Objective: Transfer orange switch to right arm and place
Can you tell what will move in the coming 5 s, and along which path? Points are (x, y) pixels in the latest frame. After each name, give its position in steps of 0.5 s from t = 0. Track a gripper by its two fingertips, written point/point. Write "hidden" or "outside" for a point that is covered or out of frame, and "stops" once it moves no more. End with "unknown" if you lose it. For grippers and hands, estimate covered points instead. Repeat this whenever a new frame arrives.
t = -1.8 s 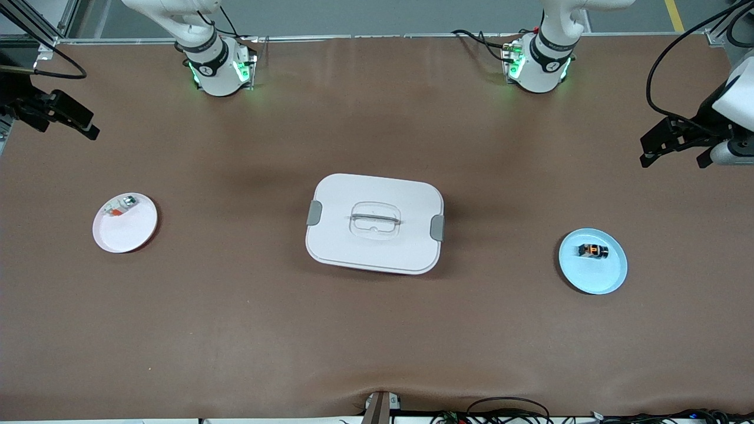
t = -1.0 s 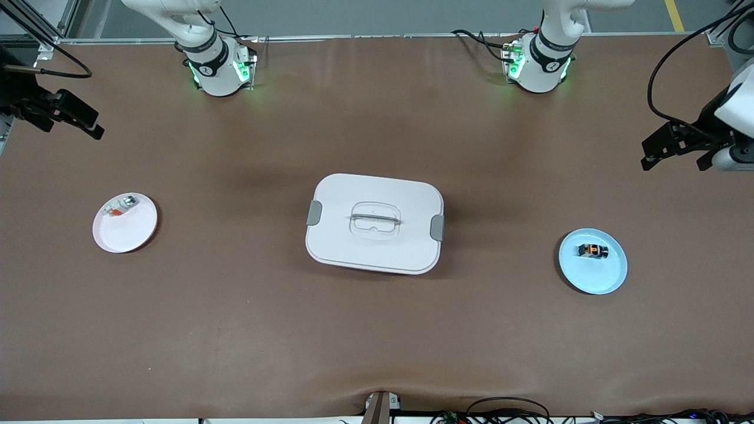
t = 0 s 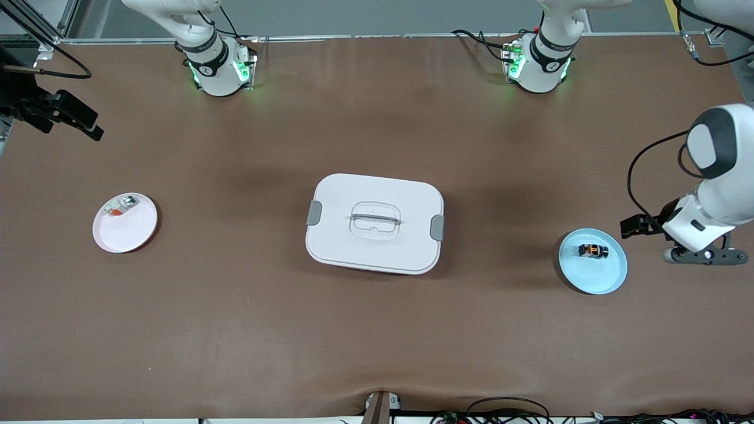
black and orange switch: (594, 251) (594, 251) (594, 251) (594, 251) (594, 251) (594, 251) (594, 251) (594, 251) (597, 248) (598, 234) (570, 211)
robot's left gripper: (625, 236)/(665, 237) (602, 251)/(639, 252) (592, 256)/(627, 258) (584, 253)/(617, 255) (584, 251)/(616, 254) (580, 251)/(612, 254) (580, 251)/(610, 254) (582, 253)/(605, 255) (587, 255)/(611, 257) (595, 238)/(620, 236) (565, 215)/(590, 208)

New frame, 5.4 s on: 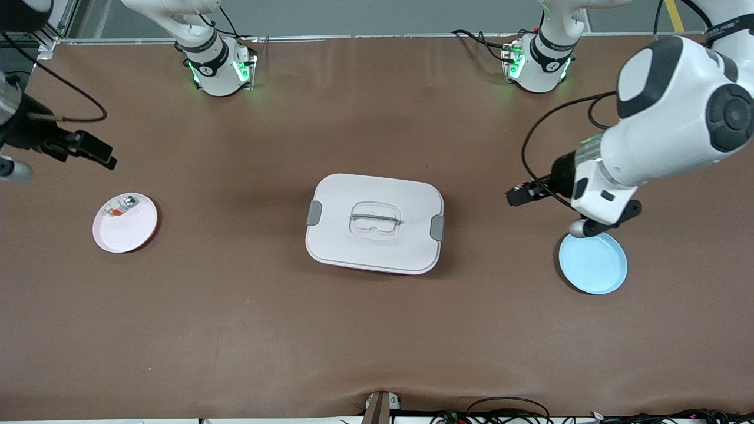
black and orange switch: (517, 197) (460, 185) (407, 178) (371, 178) (337, 179) (328, 178) stops
robot's left gripper: (509, 200)/(535, 189) (455, 188)/(477, 171) (403, 184)/(418, 161) (363, 188)/(369, 161) (338, 190)/(339, 162) (329, 188)/(329, 160) stops
robot's right gripper: (68, 158)/(112, 165) (66, 175)/(107, 185) (79, 186)/(119, 194) (121, 188)/(156, 190) (172, 185)/(202, 172) (209, 177)/(235, 157) (254, 177)/(278, 157) (298, 176)/(326, 156) (319, 189)/(348, 173) (322, 192)/(350, 178) (311, 189)/(338, 174)

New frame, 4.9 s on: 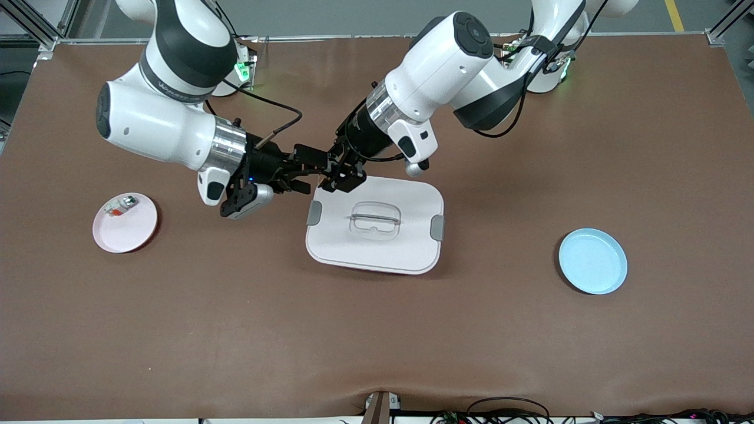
black and orange switch: (328, 178) (328, 178) (328, 178) (329, 180) (329, 180) (315, 190) (300, 201) (246, 213) (194, 223) (158, 230) (137, 231)
robot's left gripper: (327, 188)/(328, 160) (328, 190)/(329, 162) (329, 190)/(329, 162) (330, 191)/(330, 164) (330, 192)/(331, 164) (332, 195)/(332, 158) (344, 196)/(354, 163) (415, 196)/(442, 175) (524, 205)/(559, 190) (624, 192)/(662, 184) (663, 186)/(706, 182)
robot's right gripper: (312, 189)/(340, 174) (308, 189)/(334, 175) (311, 187)/(338, 173) (326, 184)/(339, 176) (327, 184)/(339, 177) (332, 182)/(344, 174) (301, 203)/(313, 192) (228, 220)/(240, 208) (184, 227)/(194, 213) (138, 237)/(144, 221) (140, 236)/(146, 222)

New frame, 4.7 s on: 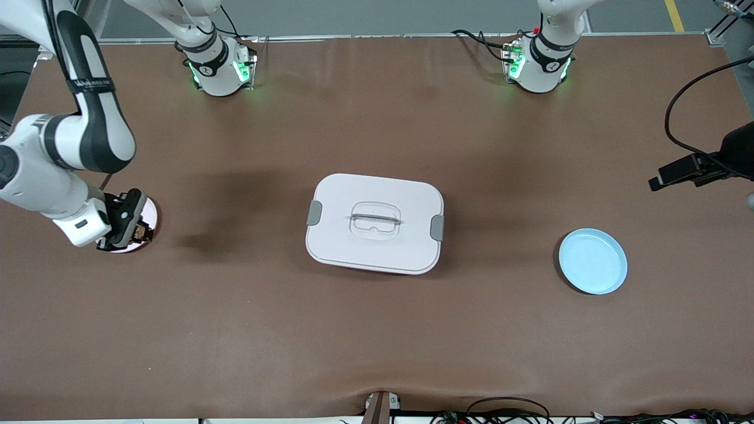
black and orange switch: (141, 233) (134, 229) (126, 225) (123, 224) (126, 226) stops
robot's left gripper: (651, 187)/(691, 182) (671, 186)/(716, 181) (664, 186)/(711, 182) (657, 187)/(706, 184) (663, 173)/(713, 170) (652, 163)/(703, 161) (652, 158)/(703, 157) stops
robot's right gripper: (136, 241)/(142, 226) (130, 234)/(136, 220) (119, 229)/(124, 216) (120, 228)/(125, 215) (128, 231)/(133, 219) (129, 234)/(134, 221) (106, 235)/(118, 205) (76, 226)/(95, 193) (27, 218)/(65, 191) (47, 205)/(92, 191) (44, 195)/(92, 198)

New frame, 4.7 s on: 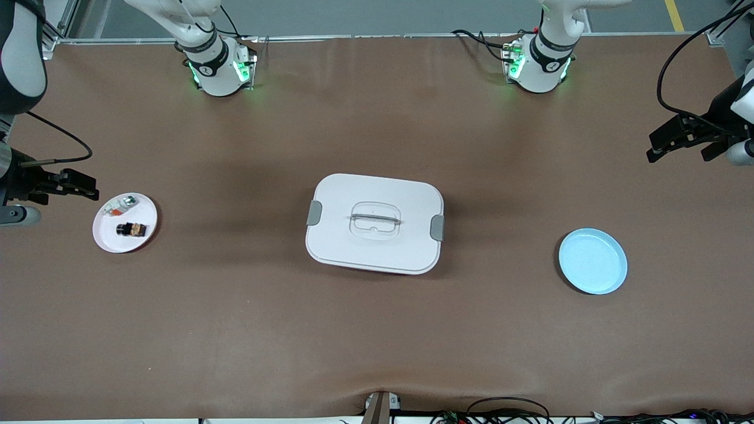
robot's right gripper: (48, 200)/(95, 196) (39, 188)/(87, 193) (43, 172)/(90, 178) (35, 161)/(83, 163) (36, 161)/(85, 162) (40, 162)/(89, 162) (40, 153)/(88, 154) (39, 151)/(88, 152) (48, 148)/(97, 147) (48, 147)/(96, 146) (54, 139)/(101, 139)

